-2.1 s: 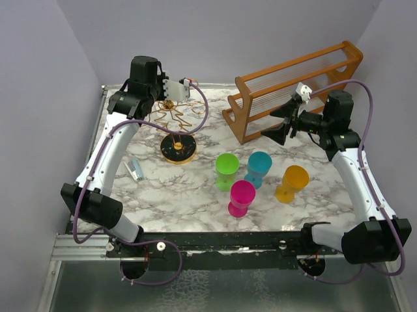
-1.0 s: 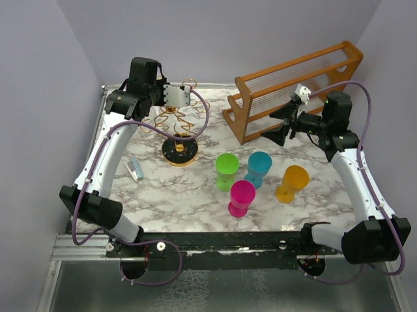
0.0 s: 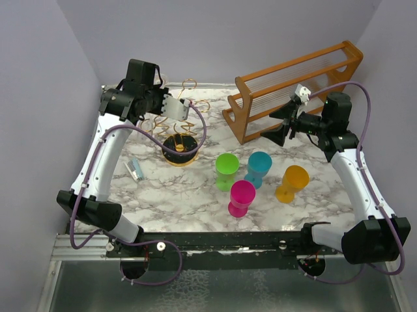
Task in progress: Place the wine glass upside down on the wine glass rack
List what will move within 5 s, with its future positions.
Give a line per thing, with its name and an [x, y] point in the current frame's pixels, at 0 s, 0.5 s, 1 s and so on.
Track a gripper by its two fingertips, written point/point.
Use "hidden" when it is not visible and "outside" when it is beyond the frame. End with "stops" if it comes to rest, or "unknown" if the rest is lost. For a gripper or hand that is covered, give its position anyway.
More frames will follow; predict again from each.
clear wine glass: [137, 126] [135, 127] [133, 129] [134, 127] [139, 121] [142, 117] stops
orange wine glass: [293, 183] [293, 183] [293, 183] [293, 183] [293, 183] [293, 183] [293, 183] [293, 183] [294, 180] [297, 175] [300, 170]
robot's left gripper: [150, 94]/[150, 95] [144, 94]/[144, 95] [137, 102]/[137, 103] [134, 102]/[134, 105] [133, 102]/[133, 110] [130, 99]/[131, 112] [123, 84]/[136, 105] [117, 78]/[145, 94] [118, 79]/[148, 93] stops
robot's right gripper: [261, 132]/[269, 115] [261, 132]/[269, 115] [261, 132]/[269, 115] [261, 132]/[269, 115] [261, 133]/[269, 115] [261, 132]/[270, 114] [274, 127]/[287, 107] [284, 146]/[298, 127] [294, 164]/[305, 152] [298, 174]/[303, 169] [303, 167]/[304, 166]

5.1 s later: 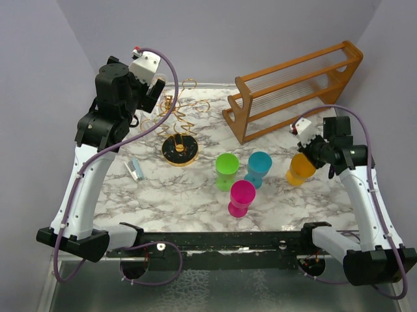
orange wine glass: [301, 168] [306, 111] [274, 88] [265, 90] [264, 91] [263, 93] [255, 100] [224, 77] [213, 68] [214, 68] [213, 86]
robot's left gripper: [119, 77]/[149, 91] [134, 76]/[163, 90] [174, 73]/[196, 85] [206, 75]/[219, 82] [223, 84]/[232, 89] [231, 86]/[234, 87] [226, 85]/[226, 85] [191, 62]/[192, 62] [175, 46]/[175, 46] [190, 48]/[191, 49] [198, 66]/[199, 66]
robot's right gripper: [309, 158]/[309, 157] [322, 100]/[323, 99] [295, 77]/[296, 75] [287, 77]/[288, 75] [285, 78]/[286, 77] [286, 80]/[287, 79] [280, 93]/[289, 78] [279, 110]/[296, 84] [268, 151]/[276, 128] [266, 159]/[273, 136] [266, 160]/[273, 137]

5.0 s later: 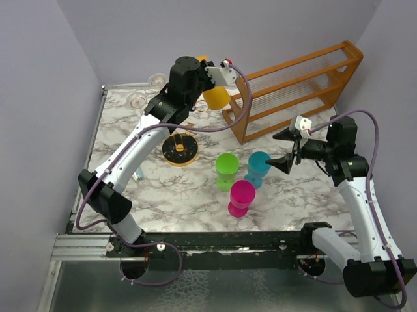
orange wine glass: [213, 87] [209, 103] [206, 104] [203, 105] [198, 106] [197, 106] [197, 105] [196, 105] [198, 106] [198, 105] [197, 103]
robot's left gripper: [199, 67]/[199, 67] [201, 80]/[201, 80] [195, 82]/[195, 83] [190, 84]/[190, 84] [187, 86]/[187, 86] [186, 84]/[186, 84] [188, 85]/[188, 86] [189, 82]/[190, 85] [191, 81]/[194, 86] [195, 83]/[199, 89] [200, 81]/[207, 91]

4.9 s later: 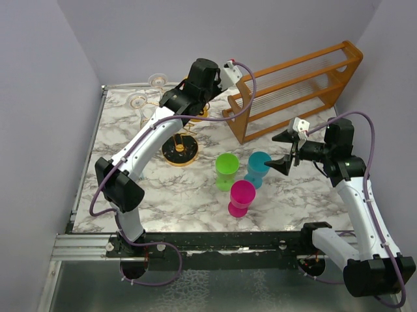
blue wine glass: [258, 168] [258, 168] [258, 168] [259, 168] [280, 152] [280, 140] [264, 123] [252, 109] [247, 108] [246, 110] [241, 111]
robot's left gripper: [200, 81]/[206, 90] [186, 74]/[205, 93] [166, 81]/[189, 102] [163, 83]/[186, 103] [160, 85]/[184, 105] [156, 79]/[181, 98] [165, 79]/[190, 95] [190, 87]/[204, 95] [209, 98]/[218, 102] [218, 104]/[220, 105] [215, 104]/[215, 104]
robot's right gripper: [265, 162]/[272, 139] [268, 151]/[277, 134] [260, 155]/[266, 143] [261, 155]/[262, 154] [285, 140]/[286, 139] [290, 129]/[291, 128] [280, 108]/[281, 106] [267, 94]/[268, 92] [267, 91]/[268, 90] [267, 91]/[268, 89] [262, 107]/[275, 85]

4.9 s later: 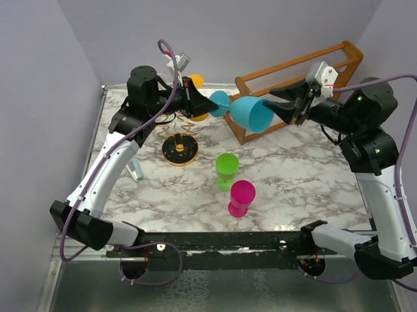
blue wine glass: [244, 112] [227, 103] [209, 94] [213, 106] [212, 122] [204, 130] [197, 129] [197, 127] [197, 126] [199, 126] [201, 127]
robot's left gripper: [217, 105]/[217, 105] [199, 89]/[199, 89] [174, 75]/[175, 75] [186, 83]/[186, 84] [195, 94]/[195, 95] [194, 106]/[194, 107] [190, 105]/[190, 106] [189, 103]/[189, 104] [190, 102]/[190, 103] [192, 104]/[192, 104] [195, 105]/[195, 106]
robot's right gripper: [264, 100]/[270, 89] [268, 117]/[288, 85] [268, 136]/[283, 105] [258, 162]/[269, 137] [257, 163]/[269, 139] stops

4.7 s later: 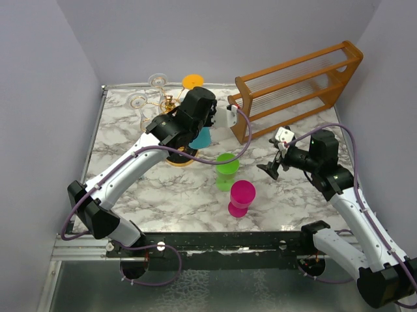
blue wine glass: [199, 127] [203, 128] [207, 128] [206, 128] [209, 128] [210, 127] [208, 125] stops
robot's left gripper: [193, 104]/[193, 105] [196, 106]/[196, 107] [200, 106]/[201, 107] [201, 104]/[202, 109] [203, 102]/[205, 108] [205, 105]/[207, 112] [207, 106]/[210, 116] [196, 91]/[208, 118] [153, 73]/[179, 95] [154, 74]/[179, 96] [155, 76]/[180, 98]
robot's right gripper: [257, 164]/[269, 141] [257, 164]/[269, 141] [258, 164]/[269, 141] [257, 164]/[269, 141] [258, 164]/[269, 141] [258, 165]/[270, 141] [258, 165]/[270, 141] [253, 155]/[260, 133] [230, 166]/[233, 148] [230, 161]/[231, 156] [232, 152]/[232, 151]

